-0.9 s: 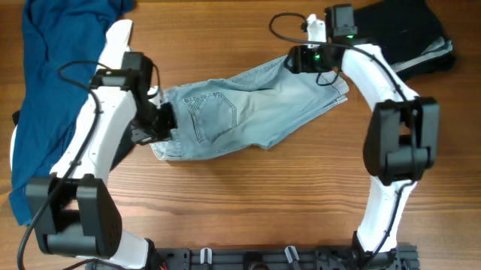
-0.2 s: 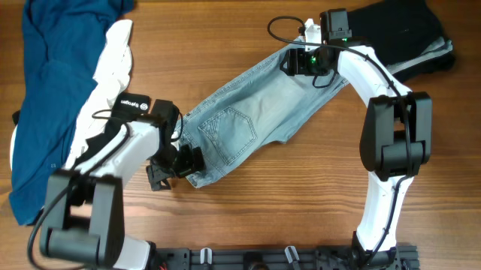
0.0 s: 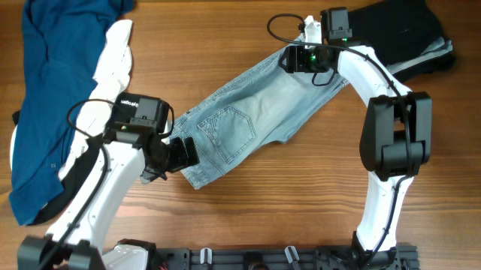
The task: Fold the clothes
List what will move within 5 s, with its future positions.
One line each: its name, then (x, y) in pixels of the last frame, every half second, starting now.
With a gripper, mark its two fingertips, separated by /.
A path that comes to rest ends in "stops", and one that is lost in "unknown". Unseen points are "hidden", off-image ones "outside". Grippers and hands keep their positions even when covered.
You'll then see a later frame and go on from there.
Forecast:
light blue denim shorts: (259, 113) (259, 112) (243, 112) (223, 106) (231, 86) (241, 77) (246, 75) (247, 75) (249, 75) (235, 76) (251, 43)
robot's left gripper: (162, 172)/(196, 159) (168, 165)/(196, 149) (180, 148)/(181, 147) (131, 107)/(132, 106) (153, 67)/(154, 67) (237, 54)/(238, 54) (264, 55)/(265, 54) (255, 62)/(277, 48) (150, 78)/(174, 61) (144, 87)/(170, 70) (141, 88)/(168, 71)
robot's right gripper: (280, 63)/(301, 62) (279, 60)/(301, 60) (280, 65)/(301, 66) (280, 75)/(280, 75) (286, 94)/(286, 94) (282, 93)/(282, 93) (280, 93)/(280, 93) (319, 47)/(336, 55) (269, 73)/(298, 72) (264, 84)/(269, 86) (270, 36)/(271, 37)

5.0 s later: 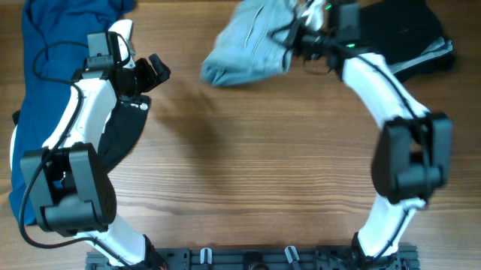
light blue denim shorts: (251, 43) (377, 2) (386, 14) (398, 34) (397, 39) stops
robot's left gripper: (141, 88)/(168, 71) (141, 89)/(167, 72) (141, 90)/(168, 73) (141, 91)/(168, 73) (141, 92)/(168, 75) (141, 93)/(168, 76) (141, 93)/(168, 76) (141, 93)/(168, 76) (141, 93)/(168, 76) (115, 78)/(150, 60) (100, 139)/(136, 128)
robot's right gripper: (270, 36)/(271, 37) outside (420, 13)/(421, 14) (442, 11)/(478, 19) (390, 40)/(421, 44) outside (422, 55)/outside (332, 139)/(372, 130) (330, 143)/(369, 135) stops

